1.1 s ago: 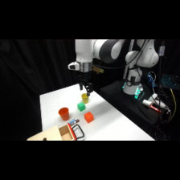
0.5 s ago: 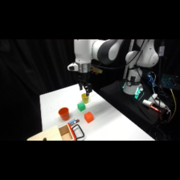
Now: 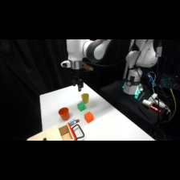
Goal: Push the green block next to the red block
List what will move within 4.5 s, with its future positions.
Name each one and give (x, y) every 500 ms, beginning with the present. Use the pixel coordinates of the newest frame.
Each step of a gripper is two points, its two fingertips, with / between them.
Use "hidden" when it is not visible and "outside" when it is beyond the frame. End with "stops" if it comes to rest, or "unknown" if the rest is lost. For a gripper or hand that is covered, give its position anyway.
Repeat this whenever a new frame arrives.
green block: (82, 107) (82, 107) (82, 107) (82, 107) (82, 107) (83, 109) (84, 111) (86, 114) stops
gripper: (74, 86)/(80, 91) (71, 87)/(76, 92) (72, 92)/(76, 97) (74, 94)/(77, 99) (75, 97)/(79, 102) (77, 100)/(81, 105) (77, 103)/(83, 108) (78, 106)/(84, 110) (79, 103)/(85, 109) (77, 96)/(83, 102)

